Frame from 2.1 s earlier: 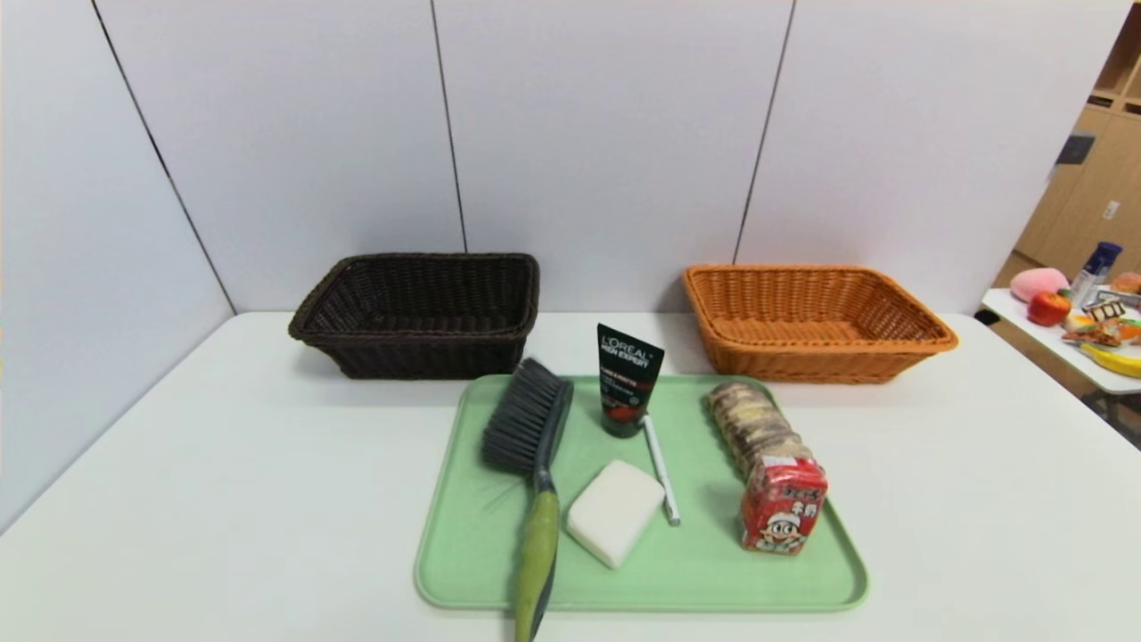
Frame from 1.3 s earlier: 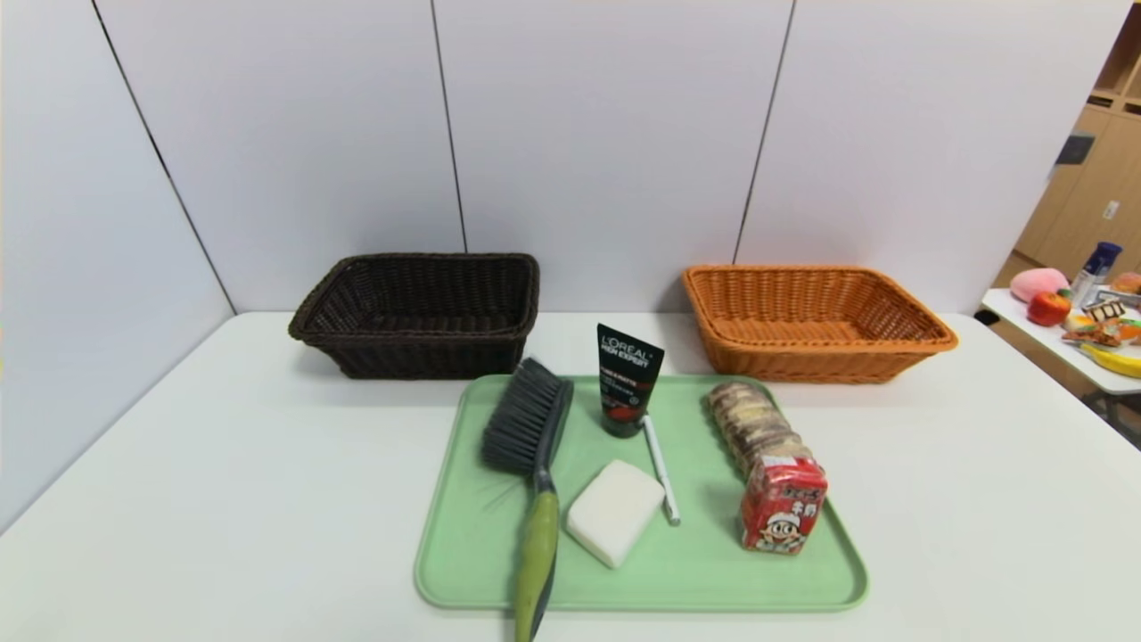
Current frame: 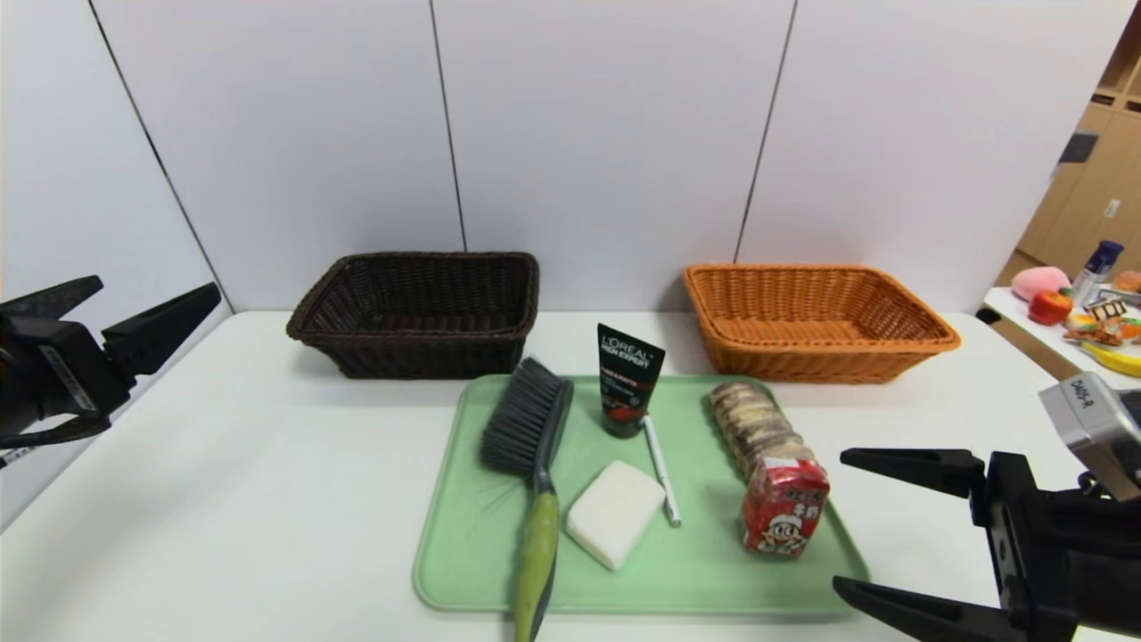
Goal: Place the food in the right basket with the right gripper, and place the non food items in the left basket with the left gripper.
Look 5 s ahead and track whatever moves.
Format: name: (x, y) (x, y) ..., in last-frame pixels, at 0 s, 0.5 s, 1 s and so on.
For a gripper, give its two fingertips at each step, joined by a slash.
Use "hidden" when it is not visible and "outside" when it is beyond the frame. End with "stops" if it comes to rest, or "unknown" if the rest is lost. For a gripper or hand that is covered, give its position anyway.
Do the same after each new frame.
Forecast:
red milk carton: (784, 506) (784, 506) (784, 506) (782, 502) (809, 441) (862, 333) (904, 242) (882, 265) (859, 288) (843, 311) (840, 316)
robot's left gripper: (102, 298)/(209, 302) (97, 323)/(204, 328) (77, 321)/(187, 328) (72, 321)/(183, 328) (75, 324)/(185, 331) (76, 336)/(186, 344) (65, 355)/(177, 363) (50, 363)/(164, 372) stops
robot's right gripper: (844, 579)/(851, 464) (784, 516)/(805, 430) (766, 512)/(791, 442) (757, 501)/(771, 457) (750, 464)/(754, 452) (857, 234)/(863, 235) (888, 244)/(900, 244) (849, 271)/(860, 270) (839, 290)/(851, 289) (832, 290)/(864, 289) (813, 246)/(871, 243)

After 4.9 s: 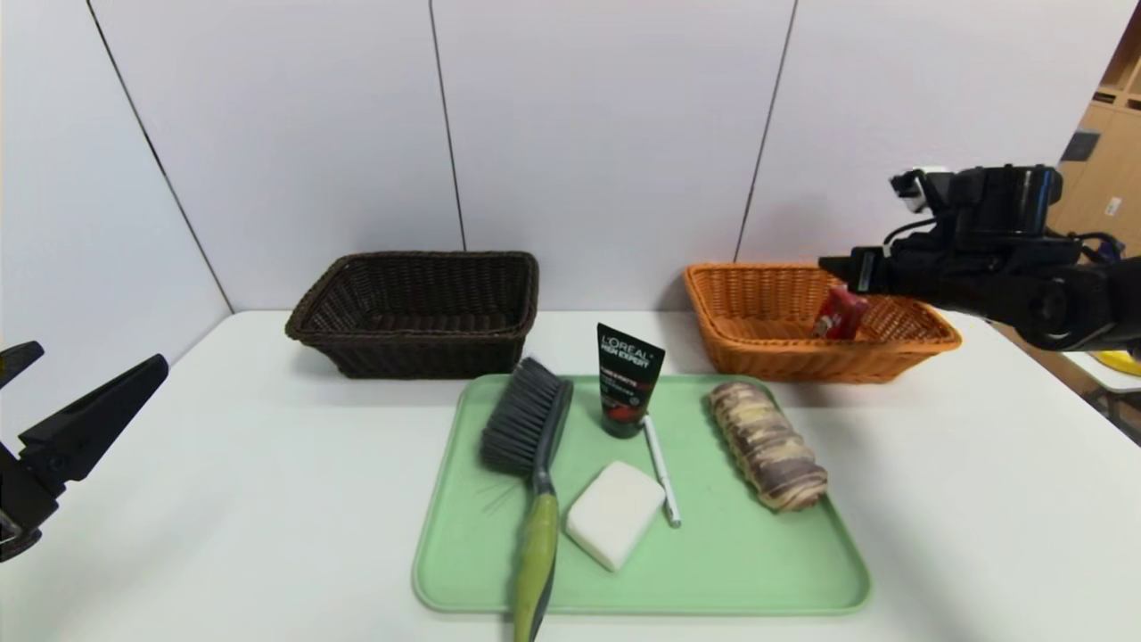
striped bread roll: (767, 446) (767, 446) (767, 446) (767, 446) (764, 443) (759, 438) (755, 432) (784, 337) (777, 244) (759, 266) (768, 285)
robot's left gripper: (44, 363)/(158, 372) (49, 366)/(161, 372) (57, 379)/(168, 385) stops
robot's right gripper: (824, 257)/(879, 254) (734, 276)/(804, 274) (754, 420)/(832, 403) (722, 442)/(797, 424) (711, 446)/(784, 428) (726, 437)/(762, 429) (746, 423)/(751, 422) (782, 316)/(787, 316) (776, 236)/(781, 236) (761, 260)/(765, 260) (747, 270)/(776, 267)

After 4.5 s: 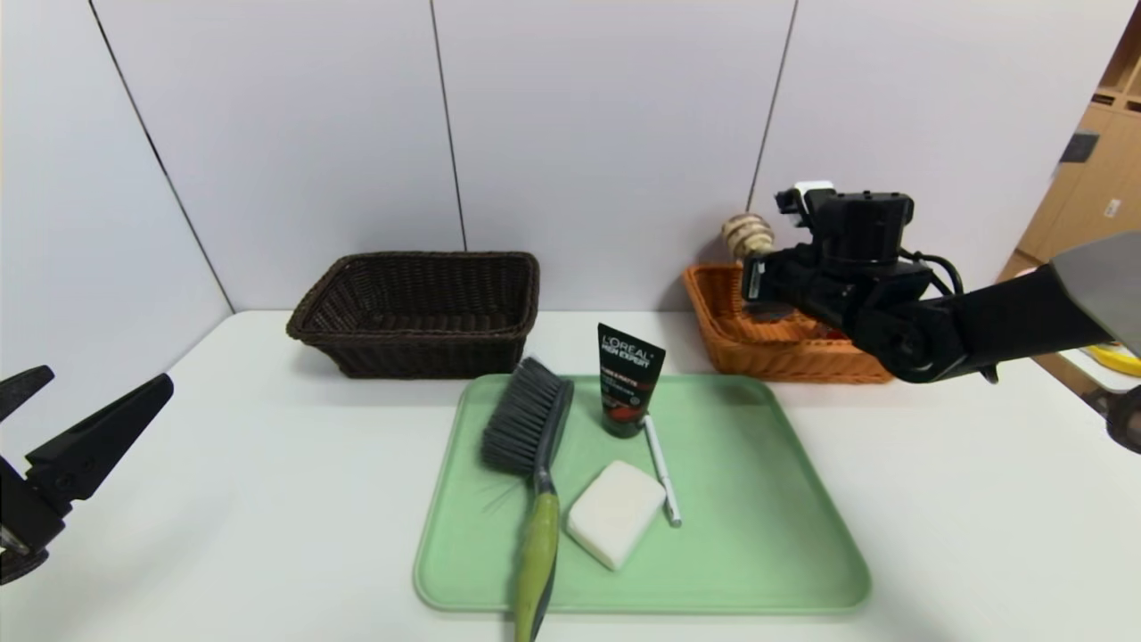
striped bread roll: (758, 268) (769, 287) (782, 304) (795, 310) hidden (795, 310) (795, 310) (795, 310) (795, 310) hidden hidden
black face wash tube: (626, 380) (626, 380) (626, 380) (626, 380) (626, 380) (626, 380) (626, 380) (626, 380) (626, 373) (605, 254) (546, 238)
robot's left gripper: (54, 386)/(164, 391) (56, 388)/(165, 393) (57, 392)/(166, 397) (58, 398)/(167, 403) (57, 402)/(166, 407) (55, 402)/(164, 409) stops
robot's right gripper: (761, 262)/(765, 262) (746, 269)/(777, 266) (739, 218)/(800, 212) (637, 233)/(714, 216) (611, 308)/(682, 281) (597, 358)/(664, 330) (589, 372)/(652, 345) (602, 363)/(632, 350) (612, 355)/(623, 351) (594, 234)/(606, 231) (498, 127)/(512, 124)

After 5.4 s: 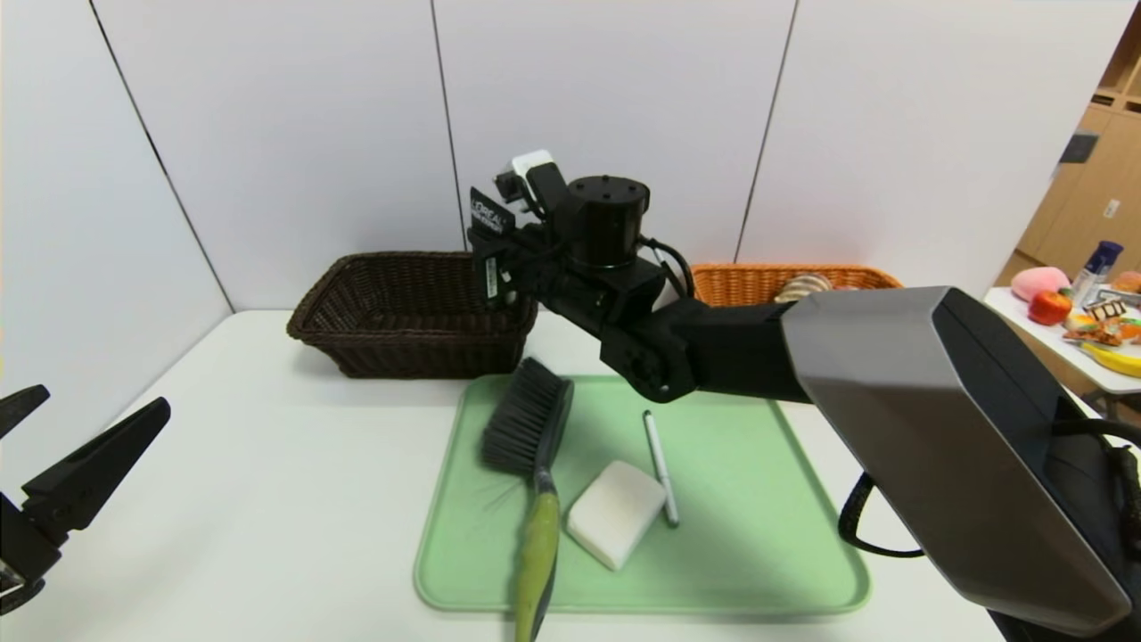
black face wash tube: (490, 246) (498, 254) (498, 277) (451, 318) (439, 326) (439, 326) (439, 326) hidden (439, 326) stops
robot's left gripper: (49, 406)/(161, 415) (51, 411)/(163, 420) (51, 410)/(162, 419) (45, 410)/(156, 419) (37, 353)/(149, 360) (113, 304)/(216, 315) (349, 303)/(436, 320) (473, 407)/(563, 435) (482, 464)/(574, 488) (485, 480)/(575, 496) (511, 483)/(552, 490)
robot's right gripper: (481, 232)/(492, 228) (491, 240)/(502, 236) (494, 235)/(507, 230) (474, 228)/(522, 210) (559, 147)/(627, 134) (673, 317)/(757, 304) (716, 372)/(809, 353) (790, 384)/(889, 370) (807, 379)/(908, 368) (794, 376)/(892, 366) (794, 378)/(892, 368)

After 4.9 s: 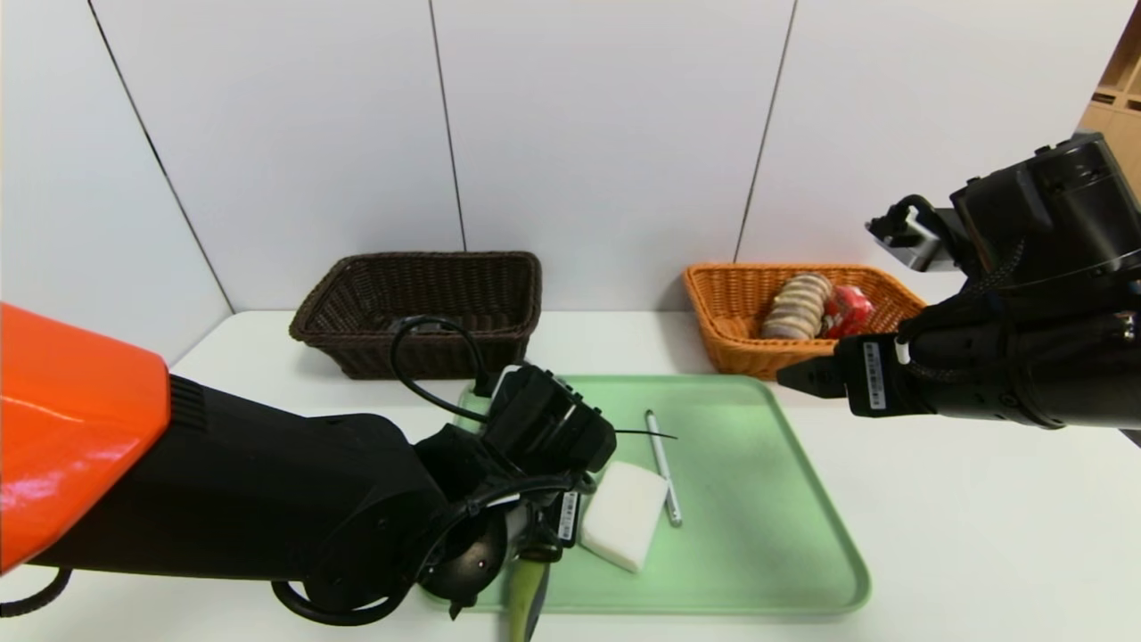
green-handled brush: (531, 478) (530, 451) (528, 424) (478, 261) (396, 166) (385, 174) (401, 211) (418, 249) (422, 279) (424, 300) (424, 300)
robot's left gripper: (509, 482)/(556, 490) (515, 485)/(530, 488) (514, 436)/(529, 441) (482, 262)/(497, 269) (363, 176)/(372, 185) (395, 206)/(399, 216) (402, 239)/(405, 248) (398, 252)/(402, 262) (396, 251)/(399, 262) (387, 240)/(399, 278) (387, 180)/(421, 228)
robot's right gripper: (794, 378)/(892, 368) (793, 382)/(891, 371) (792, 384)/(890, 373) (784, 379)/(881, 370) (791, 390)/(889, 381) (799, 391)/(896, 385) (796, 396)/(892, 391) (796, 398)/(892, 392) stops

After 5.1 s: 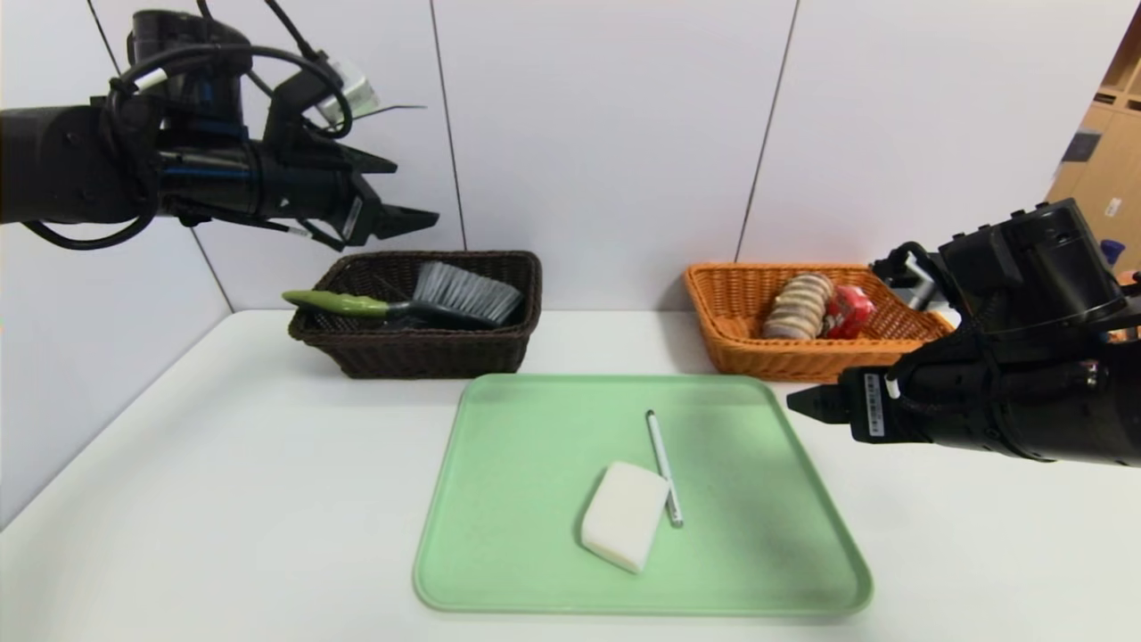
white sponge block: (624, 515) (624, 515) (624, 515) (624, 515) (624, 515) (625, 517) (622, 520) (581, 435) (493, 299) (419, 243) (401, 253)
robot's left gripper: (395, 173)/(435, 217) (508, 296)/(604, 308) (531, 435)/(630, 466) (557, 465)/(653, 500) (574, 479)/(668, 515) (574, 487)/(665, 524) (587, 503)/(639, 526) (582, 471)/(636, 493) (460, 278)/(506, 294) (382, 234)/(425, 243) (374, 271)/(413, 278)
robot's right gripper: (803, 403)/(900, 397) (815, 408)/(914, 402) (818, 399)/(917, 394) (815, 397)/(913, 393) (813, 403)/(911, 399) (813, 403)/(910, 399) (814, 404)/(911, 399) (814, 409)/(911, 404) (785, 376)/(875, 373) (749, 378)/(835, 370) (744, 384)/(830, 376)

